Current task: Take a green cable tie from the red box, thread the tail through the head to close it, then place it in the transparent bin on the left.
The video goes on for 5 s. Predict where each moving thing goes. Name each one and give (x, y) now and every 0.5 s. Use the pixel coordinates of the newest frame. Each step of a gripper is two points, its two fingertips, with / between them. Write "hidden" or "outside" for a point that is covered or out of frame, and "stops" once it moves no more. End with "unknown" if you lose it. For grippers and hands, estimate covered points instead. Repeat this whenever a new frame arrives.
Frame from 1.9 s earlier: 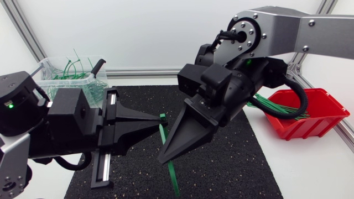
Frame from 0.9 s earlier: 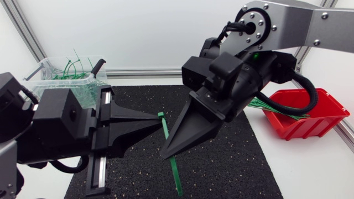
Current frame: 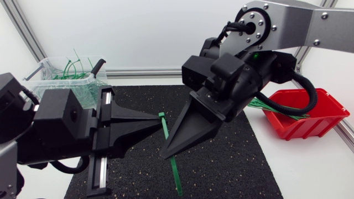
robot's left gripper: (168, 123)/(168, 123) (168, 123)/(168, 123) (168, 123)/(168, 123) (168, 124)/(168, 124) (169, 125)/(169, 125) (169, 131)/(169, 131) (168, 127)/(168, 127) (167, 126)/(167, 126) (168, 127)/(168, 127) (171, 130)/(171, 130) (174, 137)/(174, 137)
robot's right gripper: (160, 160)/(160, 160) (158, 159)/(158, 159) (159, 159)/(159, 159) (159, 157)/(159, 157) (159, 157)/(159, 157) (160, 156)/(160, 156) (158, 165)/(158, 165) (158, 158)/(158, 158) (160, 156)/(160, 156) (160, 152)/(160, 152) (160, 146)/(160, 146)

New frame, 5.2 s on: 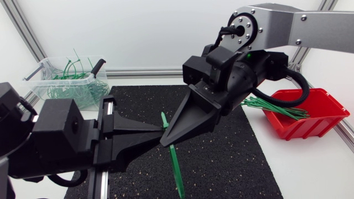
green cable tie: (174, 156) (171, 161) (170, 163) (171, 163) (171, 163) (171, 163) (173, 164) (174, 160) (168, 147) (133, 98) (64, 29)
robot's left gripper: (173, 137)/(173, 137) (173, 143)/(173, 143) (172, 141)/(172, 141) (173, 142)/(173, 142) (173, 142)/(173, 142) (173, 142)/(173, 142) (173, 143)/(173, 143) (176, 147)/(176, 147) (172, 138)/(172, 138) (135, 90)/(135, 90) (54, 20)/(54, 20)
robot's right gripper: (160, 145)/(160, 145) (161, 141)/(166, 151) (180, 123)/(184, 136) (165, 121)/(170, 132) (162, 122)/(165, 130) (161, 127)/(162, 129) (160, 125)/(160, 125) (159, 120)/(159, 120) (180, 109)/(185, 120) (201, 113)/(219, 111) (213, 109)/(234, 103)

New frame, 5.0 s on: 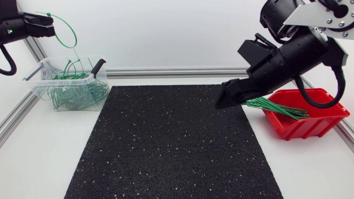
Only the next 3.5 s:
green cable tie: (64, 29) (71, 50) (74, 68) stops
robot's left gripper: (54, 20)/(54, 20) (60, 42)/(70, 44) (50, 36)/(75, 42) (43, 53)/(72, 61) (39, 71)/(71, 80) (42, 88)/(75, 97) (39, 103)/(71, 108) (41, 118)/(73, 121)
robot's right gripper: (213, 109)/(234, 103) (219, 110)/(242, 102) (242, 95)/(266, 89) (271, 101)/(300, 95) (279, 107)/(310, 101) (279, 114)/(311, 109) (277, 118)/(310, 116) (277, 121)/(309, 119)

